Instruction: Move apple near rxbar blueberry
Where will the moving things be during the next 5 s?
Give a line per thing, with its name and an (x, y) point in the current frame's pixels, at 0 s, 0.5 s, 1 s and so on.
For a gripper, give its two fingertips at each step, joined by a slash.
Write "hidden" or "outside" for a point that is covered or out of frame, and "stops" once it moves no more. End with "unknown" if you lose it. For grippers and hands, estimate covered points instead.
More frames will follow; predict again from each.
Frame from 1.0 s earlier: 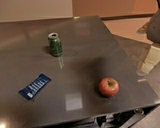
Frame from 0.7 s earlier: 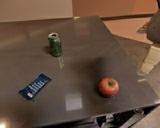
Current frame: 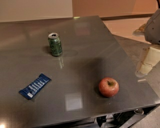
red apple: (109, 87) (109, 87) (109, 87) (109, 87) (109, 87) (109, 89) (108, 88) (99, 81) (84, 74) (71, 74) (59, 79)
robot gripper: (133, 34)/(139, 76) (123, 42)/(133, 84) (111, 52)/(126, 94) (105, 60)/(123, 102) (102, 66)/(120, 108) (103, 77)/(114, 103) (102, 79)/(110, 99) (93, 72)/(100, 91) (79, 66)/(86, 84) (67, 66)/(73, 84) (56, 71)/(62, 89)

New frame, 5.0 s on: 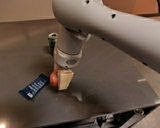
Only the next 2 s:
red apple: (59, 79) (52, 85) (49, 89) stops
robot gripper: (56, 71)/(62, 89) (49, 76)/(55, 96) (46, 80)/(52, 99) stops

